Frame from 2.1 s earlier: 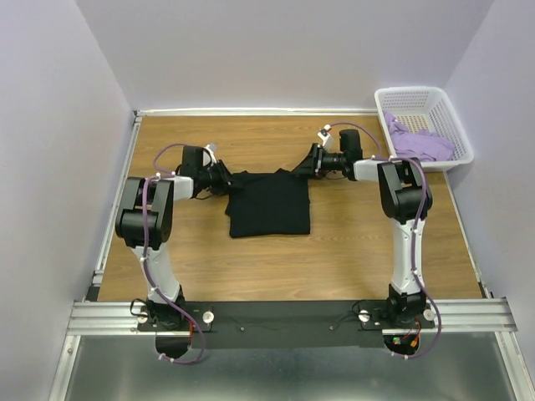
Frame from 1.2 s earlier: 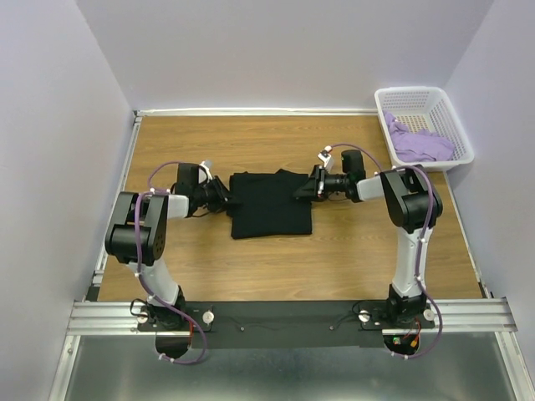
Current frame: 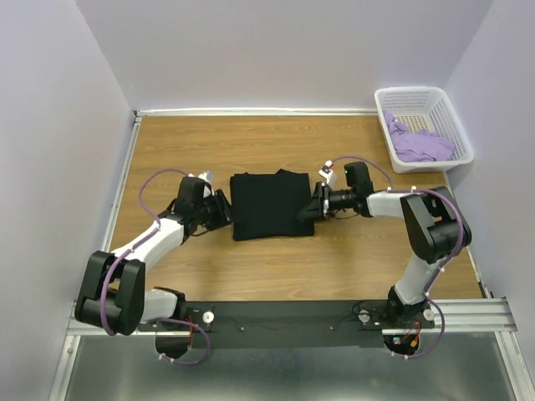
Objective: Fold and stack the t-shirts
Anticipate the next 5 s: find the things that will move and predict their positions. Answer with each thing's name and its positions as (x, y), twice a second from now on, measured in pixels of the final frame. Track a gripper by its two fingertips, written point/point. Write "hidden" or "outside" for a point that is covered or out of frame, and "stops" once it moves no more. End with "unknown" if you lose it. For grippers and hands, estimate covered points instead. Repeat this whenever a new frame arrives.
robot's left gripper: (231, 222)/(241, 217) (226, 178)/(240, 175) (218, 180)/(227, 177) (228, 178)/(238, 176) (233, 181)/(242, 179) (239, 181)/(241, 181) (239, 181)/(241, 181) (241, 181)/(241, 181) (241, 182)/(241, 182) (236, 192)/(236, 192) (228, 190)/(230, 189)
robot's right gripper: (297, 216)/(301, 219) (298, 173)/(305, 174) (273, 161)/(280, 159) (274, 178)/(282, 176) (287, 173)/(296, 172) (299, 174)/(306, 173) (302, 173)/(310, 172) (304, 173)/(304, 173) (304, 172)/(304, 172) (302, 174)/(302, 174) (297, 172)/(306, 170)

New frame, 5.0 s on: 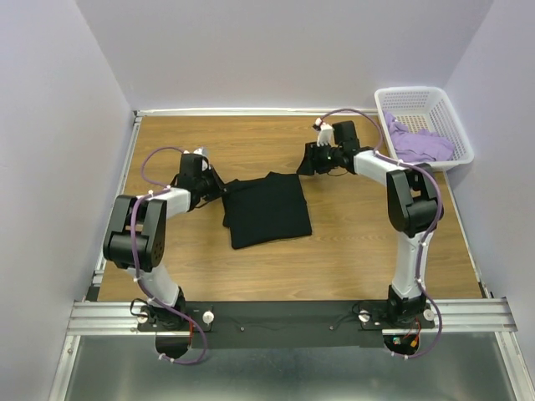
folded black t-shirt: (267, 210) (267, 210) (263, 209) (256, 208) (243, 201) (215, 185) (198, 175) (198, 175) (198, 175) (196, 173) (184, 159)
robot's left gripper: (228, 190)/(230, 189) (229, 180)/(238, 177) (226, 196)/(231, 194) (205, 209)/(225, 200) (213, 224)/(227, 218) (187, 186)/(188, 186) (142, 162)/(159, 152) (175, 214)/(187, 199) (183, 207)/(191, 192) (188, 197)/(188, 197) (163, 165)/(163, 165)
robot's right gripper: (297, 172)/(306, 170) (295, 180)/(306, 178) (297, 206)/(308, 204) (300, 203)/(311, 202) (305, 210)/(317, 208) (307, 214)/(320, 212) (309, 217)/(322, 214) (310, 213)/(324, 210) (311, 211)/(328, 206) stops

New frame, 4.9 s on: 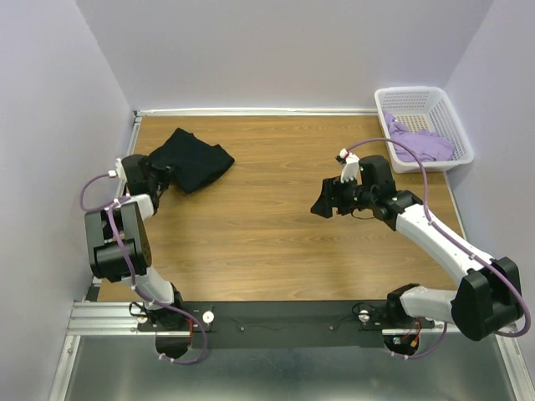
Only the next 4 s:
folded black t-shirt: (190, 160) (172, 157) (171, 151) (168, 135) (166, 128) stops
robot's left gripper: (172, 168)/(172, 168) (158, 173)/(158, 173) (172, 169)/(172, 169) (168, 146)/(168, 146) (166, 152)/(165, 144) (160, 160)/(164, 138) (149, 150)/(173, 137) (138, 178)/(170, 170) (139, 180)/(171, 172)
robot's right gripper: (311, 209)/(328, 204) (310, 211)/(327, 206) (309, 210)/(327, 205) (310, 210)/(327, 205) (310, 211)/(328, 205) (320, 192)/(342, 187) (358, 174)/(389, 177) (391, 179)/(423, 189) (398, 184)/(431, 195)

